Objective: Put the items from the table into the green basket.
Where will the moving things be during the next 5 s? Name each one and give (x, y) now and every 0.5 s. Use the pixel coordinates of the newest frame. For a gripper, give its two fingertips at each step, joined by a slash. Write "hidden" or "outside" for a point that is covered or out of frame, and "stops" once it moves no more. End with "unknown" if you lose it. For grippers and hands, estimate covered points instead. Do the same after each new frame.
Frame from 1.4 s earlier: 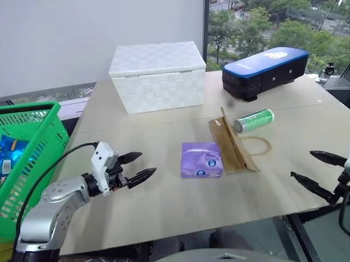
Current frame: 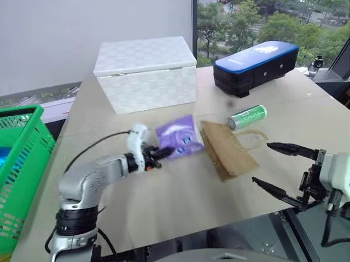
purple soft packet: (179, 137) (33, 103) (10, 146) (7, 165) (3, 169) (2, 170) hidden hidden hidden hidden (5, 162)
brown paper bag: (229, 150) (244, 153) (253, 157) (243, 153) (220, 148) (283, 137) (322, 145) (321, 148) (322, 148) (334, 157) (343, 168)
green-labelled cylindrical roll: (247, 117) (268, 123) (279, 128) (270, 123) (265, 122) (264, 120) (250, 117) (249, 117) (251, 115) (264, 116) (271, 116)
left gripper: (167, 146)/(175, 148) outside (94, 115)/(99, 114) (157, 156)/(168, 181) (166, 152)/(176, 179) (168, 150)/(179, 175) (175, 147)/(185, 171) (177, 147)/(187, 171) (176, 142)/(188, 165) (170, 141)/(186, 162) (169, 143)/(186, 162)
right gripper: (266, 144)/(252, 179) (250, 129)/(239, 162) (253, 128)/(238, 155) (252, 159)/(238, 180) (239, 156)/(233, 163) (308, 150)/(305, 152) outside (338, 147)/(317, 164) (300, 108)/(289, 132) (273, 107)/(270, 121) (269, 110)/(267, 122)

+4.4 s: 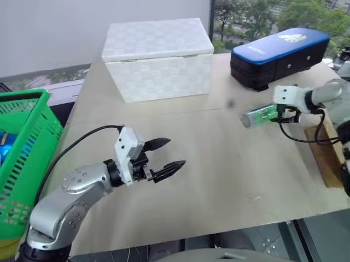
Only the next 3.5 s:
purple soft packet: hidden (5, 161) (3, 164) hidden hidden hidden (14, 154) (21, 151)
brown paper bag: (332, 154) (343, 168) hidden (329, 155) (323, 148) hidden hidden hidden
green-labelled cylindrical roll: (261, 115) (277, 119) (248, 103) (215, 95) (195, 97) (155, 86) (53, 81) hidden
left gripper: (171, 140)/(186, 161) (167, 145)/(185, 165) (177, 135)/(192, 151) (187, 125)/(201, 136) (190, 121)/(202, 128) (149, 108)/(164, 113) (49, 104)/(63, 106) (32, 87)/(38, 97)
right gripper: (273, 105)/(270, 120) (275, 114)/(273, 127) (245, 96)/(242, 103) (210, 86)/(207, 90) (192, 87)/(187, 91) (209, 98)/(200, 117) (215, 102)/(208, 136) (217, 103)/(211, 139)

